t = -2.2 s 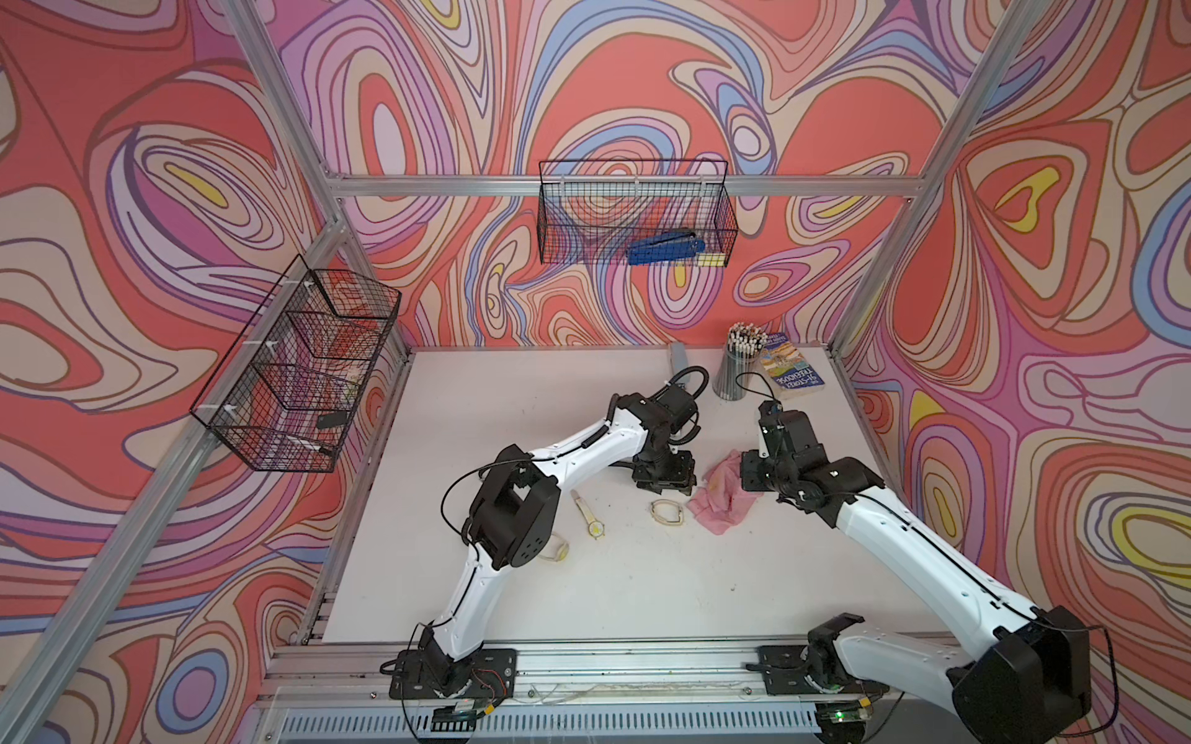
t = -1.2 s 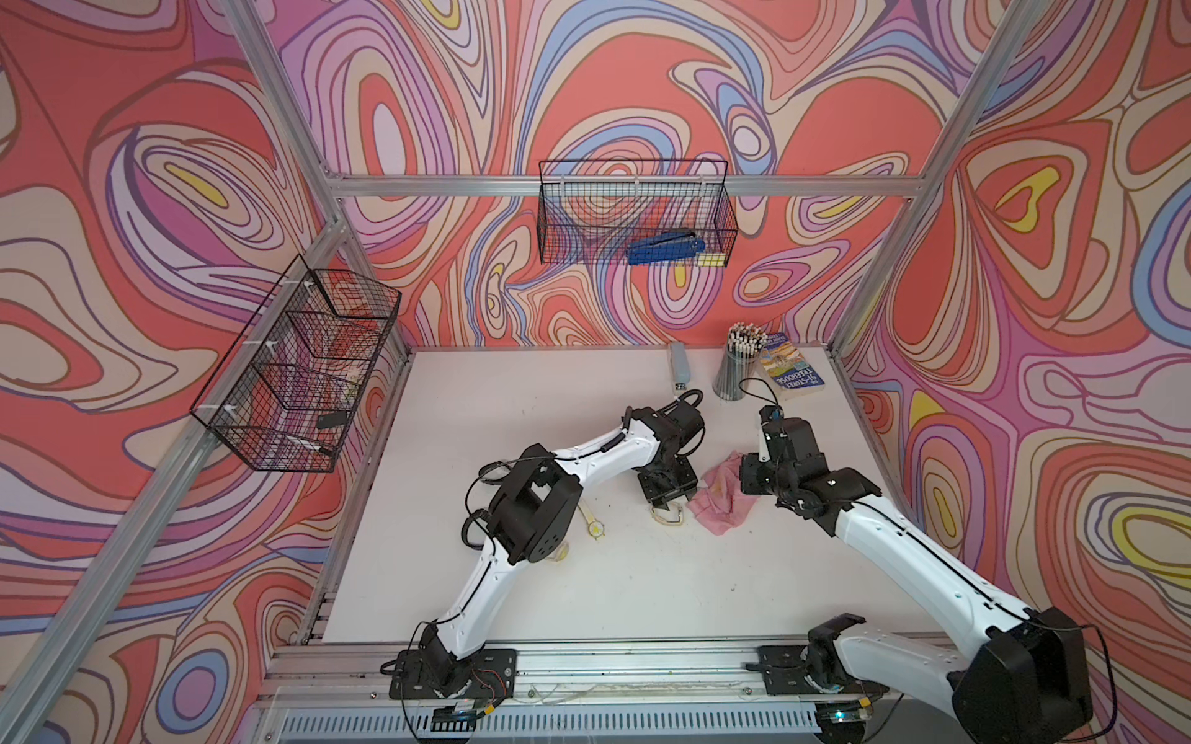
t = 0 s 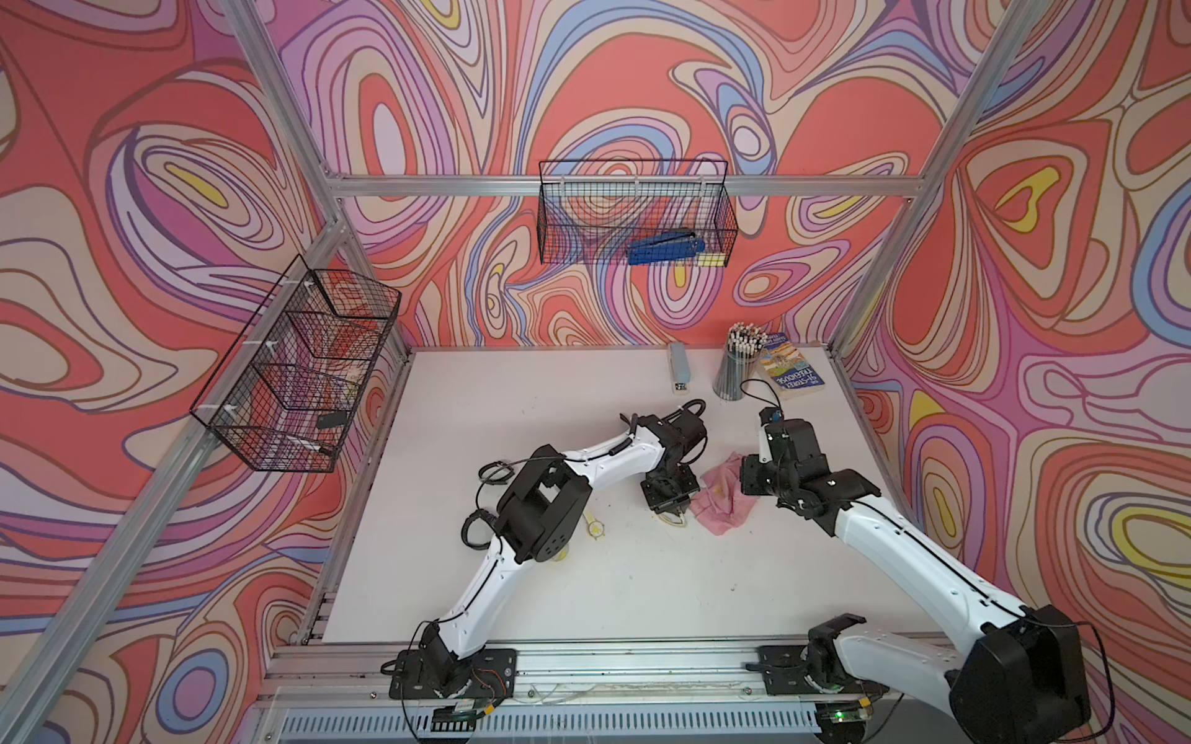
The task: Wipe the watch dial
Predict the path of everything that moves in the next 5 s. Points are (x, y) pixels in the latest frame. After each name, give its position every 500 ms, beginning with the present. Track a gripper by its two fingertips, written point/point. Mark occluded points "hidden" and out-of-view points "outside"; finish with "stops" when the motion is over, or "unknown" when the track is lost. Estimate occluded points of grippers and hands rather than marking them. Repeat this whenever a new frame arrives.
beige looped watch: (670, 515) (676, 499) (687, 474) (691, 457) (692, 452) (689, 449) (681, 443) (675, 439) (684, 442) (699, 444) (701, 441)
pink cloth: (722, 495) (715, 498) (705, 498) (703, 500) (702, 500) (699, 497) (694, 493) (691, 489) (695, 492) stops
left gripper: (670, 515)/(679, 510) (674, 498)/(682, 491) (683, 469)/(690, 459) (689, 455)/(694, 446) (689, 453)/(694, 444) (686, 450)/(691, 441) (679, 445)/(683, 435) (673, 443)/(677, 433) (683, 444)/(689, 435) (700, 444)/(706, 436) (703, 441)/(709, 434)
right gripper: (742, 480)/(744, 471) (726, 480)/(729, 472) (705, 474)/(709, 467) (690, 466)/(694, 461) (689, 461)/(693, 455) (688, 456)/(691, 451) (681, 448)/(685, 443) (672, 448)/(676, 443) (683, 457)/(687, 451) (706, 465)/(709, 459) (703, 462)/(707, 456)

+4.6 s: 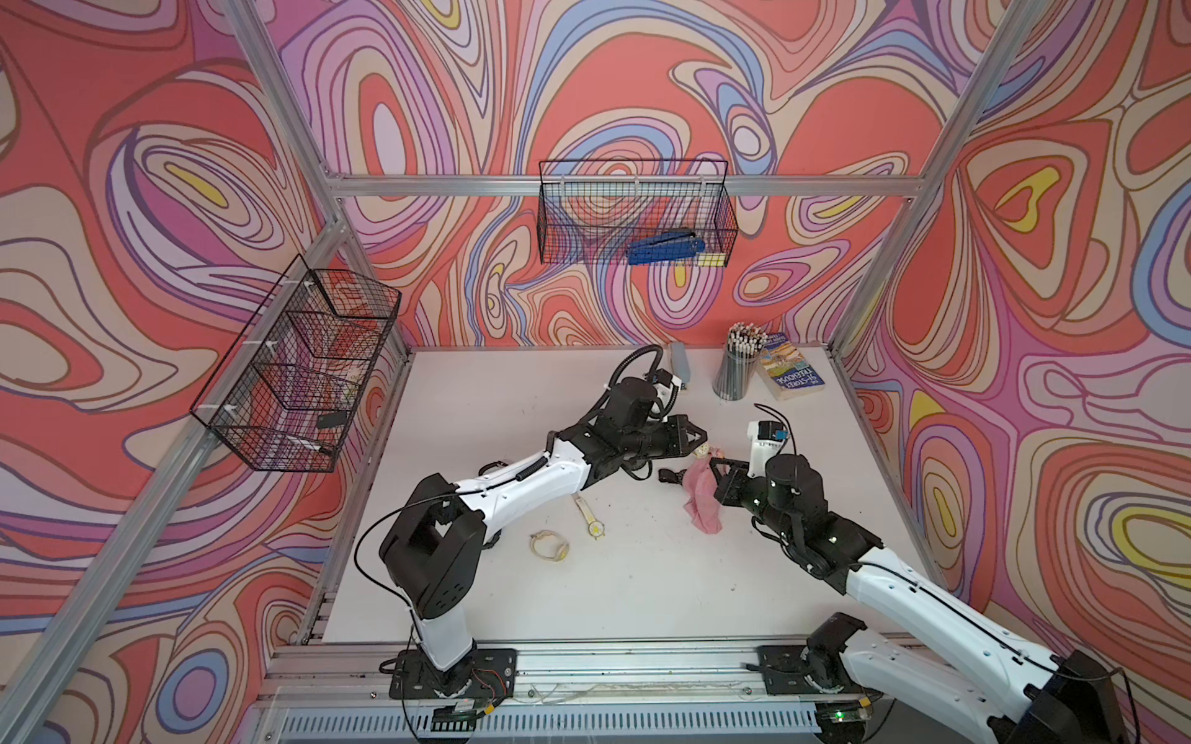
pink cloth: (702, 495) (702, 493) (702, 493) (701, 494) (701, 494) (702, 494) (700, 495) (701, 495) (710, 480) (737, 484) (741, 489)
right gripper: (709, 465)/(713, 459) (702, 461)/(705, 456) (703, 457)/(707, 451) (703, 457)/(706, 450) (705, 456)/(709, 450) (704, 454)/(708, 448) (702, 455)/(705, 449) (705, 456)/(709, 450) (722, 440)/(725, 434) (762, 450)/(768, 442) (766, 460)/(771, 452)

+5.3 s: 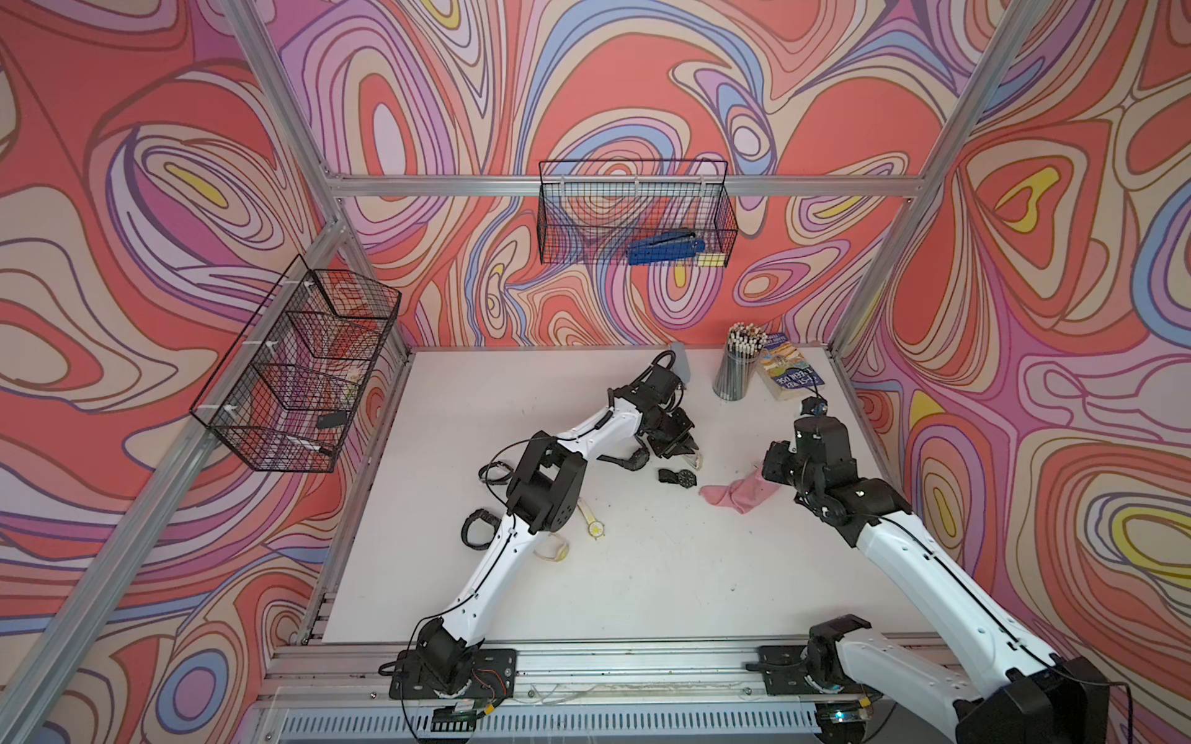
pink cloth: (741, 491) (741, 495) (741, 496) (741, 498) (741, 498) (741, 498) (741, 498) (742, 496) (741, 495) (741, 492) (694, 500)
left gripper: (685, 458)/(696, 450) (666, 455)/(699, 429) (631, 457)/(673, 436) (593, 479)/(628, 471) (583, 494)/(617, 484) (572, 508)/(605, 496) (570, 518)/(596, 507) (579, 522)/(597, 513) (585, 529)/(605, 516) (571, 511)/(602, 501) (571, 507)/(597, 503)
right gripper: (765, 465)/(769, 458) (756, 474)/(761, 469) (747, 474)/(753, 470) (735, 478)/(743, 477) (736, 480)/(743, 479) (737, 482)/(744, 482) (738, 481)/(746, 481) (742, 478)/(749, 478) (744, 476)/(751, 478) (746, 473)/(753, 474) (685, 486)/(690, 481)

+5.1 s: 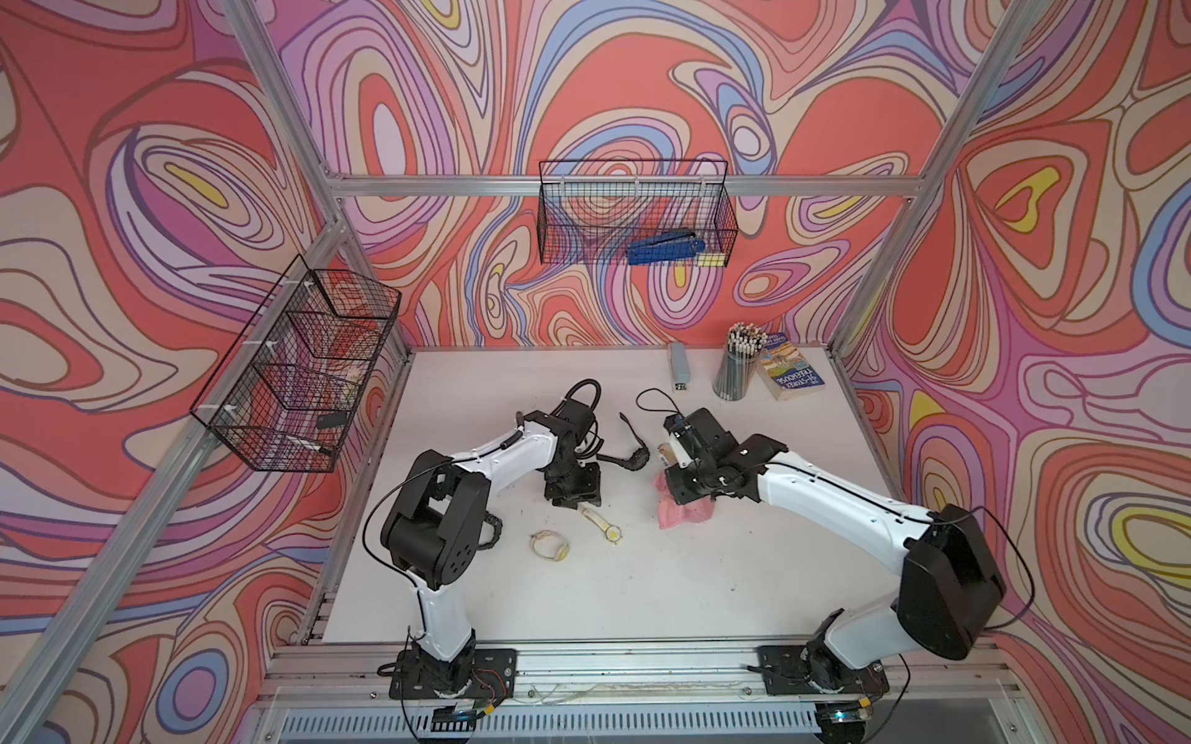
pink cloth: (683, 502) (666, 510) (668, 513) (668, 512) (670, 513) (659, 537) (651, 555) (654, 552) (654, 555) (645, 557) (659, 552)
yellow watch with straight strap: (601, 523) (601, 523) (601, 523) (602, 524) (607, 530) (610, 538) (607, 541) stops
left gripper: (571, 508)/(595, 504) (577, 515)/(597, 511) (577, 502)/(601, 500) (581, 511)/(596, 509) (583, 519)/(592, 515) (581, 535)/(590, 532) (577, 537)/(586, 533) (584, 550)/(593, 546) stops
right gripper: (670, 489)/(674, 484) (649, 497)/(653, 491) (653, 500)/(657, 495) (656, 501)/(659, 495) (659, 502)/(663, 497) (646, 526)/(652, 520) (631, 546)/(637, 541) (628, 544)/(634, 538) (631, 546)/(636, 541) (623, 548)/(629, 542) (634, 542)/(640, 537)

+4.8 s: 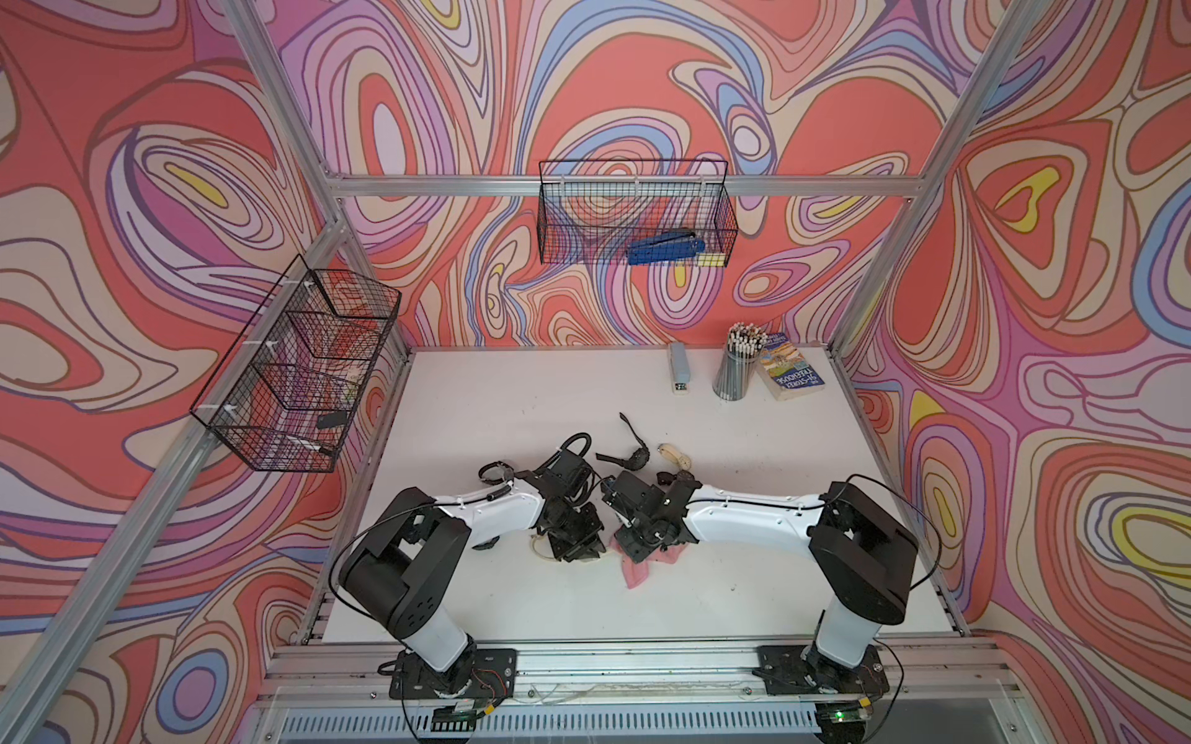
pink cloth: (648, 556) (677, 545) (667, 554) (670, 553) (657, 554) (658, 552) (666, 545) (683, 545) (671, 540) (680, 529) (701, 510)
yellow watch with straight strap: (612, 547) (616, 547) (616, 547) (616, 547) (616, 547) (616, 547) (616, 547) (616, 547) (617, 547) (621, 546) (638, 533)
left gripper: (588, 556)/(597, 552) (592, 556)/(601, 552) (592, 556)/(601, 552) (592, 556)/(601, 552) (592, 556)/(601, 552) (592, 556)/(601, 552) (592, 556)/(601, 552) (593, 556)/(603, 552) (595, 556)/(604, 552) (599, 555)/(608, 551) (616, 541)/(625, 537)
right gripper: (625, 547)/(631, 541) (648, 536)/(653, 530) (639, 545)/(644, 539) (636, 545)/(642, 539) (624, 545)/(629, 539) (626, 541)/(632, 536) (633, 534)/(639, 528) (653, 532)/(659, 527) (638, 529)/(644, 523) (656, 515)/(661, 509) (684, 494)/(690, 488)

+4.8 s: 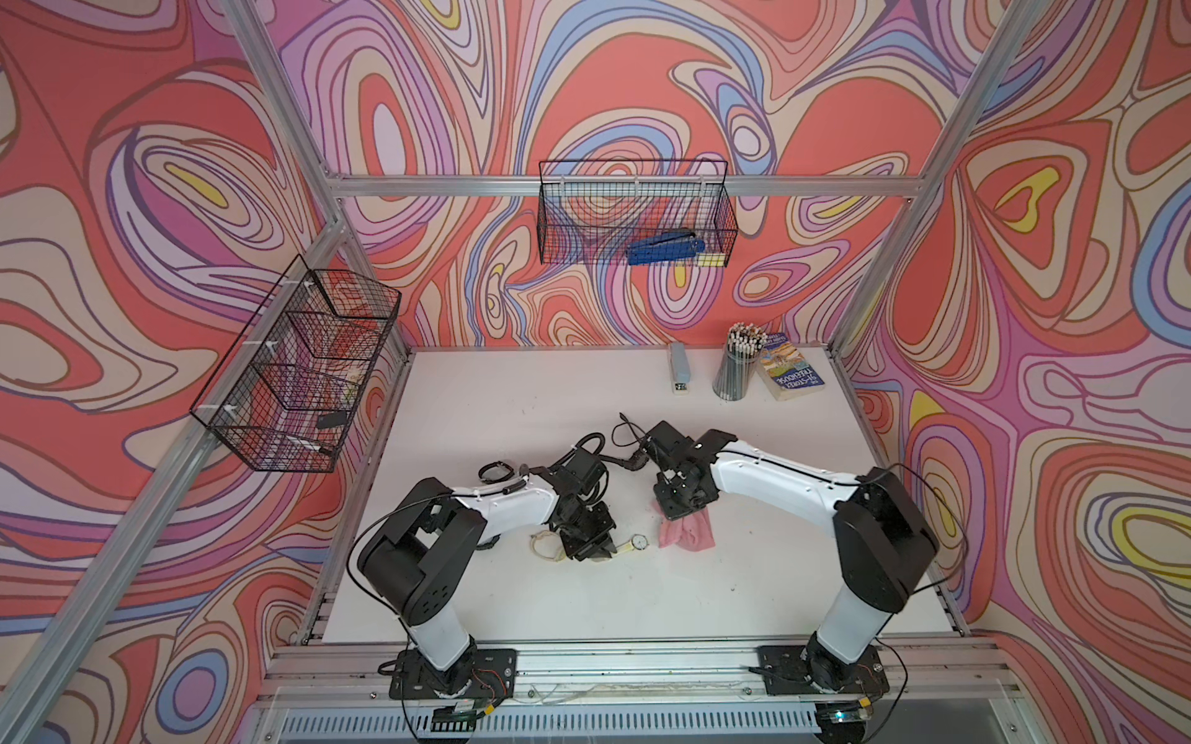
pink cloth: (685, 523) (726, 491) (719, 494) (713, 498) (709, 501) (706, 501) (705, 498) (705, 497) (705, 497) (694, 497) (652, 497)
yellow watch with straight strap: (623, 545) (659, 515) stops
beige looped watch: (549, 545) (549, 545) (549, 545) (549, 545) (549, 545) (553, 546) (558, 548) (561, 550) (567, 548) (580, 520) (615, 472)
left gripper: (601, 554)/(610, 551) (638, 521)/(648, 517) (594, 521)/(626, 513) (555, 531)/(591, 525) (548, 542)/(575, 538) (557, 547)/(577, 543) (563, 549)/(577, 545) (565, 549)/(575, 546) (567, 546)/(577, 542) (580, 516)/(590, 511) (610, 468)/(616, 461)
right gripper: (666, 506)/(672, 500) (711, 476)/(717, 471) (704, 479)/(710, 473) (699, 484)/(705, 479) (695, 487)/(700, 482) (690, 485)/(696, 480) (687, 481)/(693, 476) (687, 480)/(692, 474) (687, 480)/(692, 474) (674, 483)/(679, 477) (641, 484)/(645, 476)

